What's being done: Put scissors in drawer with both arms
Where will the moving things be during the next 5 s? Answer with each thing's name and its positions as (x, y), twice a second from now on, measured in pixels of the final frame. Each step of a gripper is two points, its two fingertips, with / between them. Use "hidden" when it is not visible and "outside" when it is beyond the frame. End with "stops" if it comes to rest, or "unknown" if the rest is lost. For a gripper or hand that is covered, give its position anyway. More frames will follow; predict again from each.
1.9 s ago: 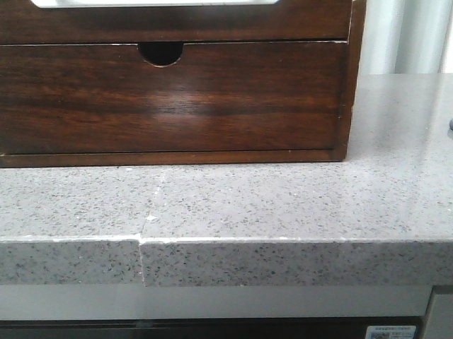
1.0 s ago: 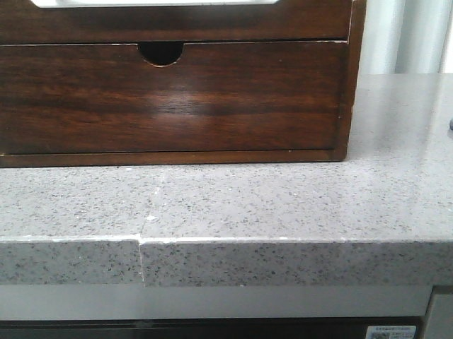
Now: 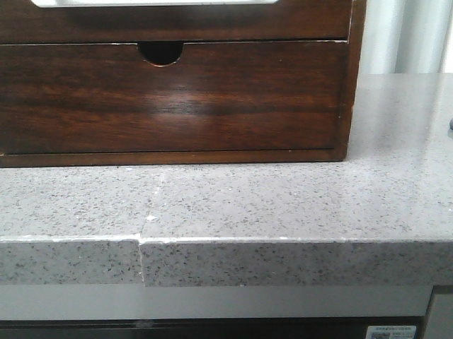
dark wooden drawer with window: (170, 20) (170, 20) (170, 20) (170, 20) (170, 20) (170, 20) (170, 20) (170, 20) (170, 20) (175, 21) (191, 25)
left gripper: outside outside outside outside outside (41, 14)/(33, 3) (61, 20)/(53, 7) (79, 20)/(71, 8) (79, 9)/(71, 1) (55, 6)/(48, 0) outside

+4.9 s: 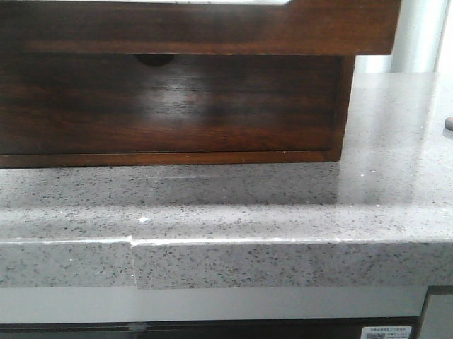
dark wooden drawer with window: (190, 26) (197, 21) (205, 35) stops

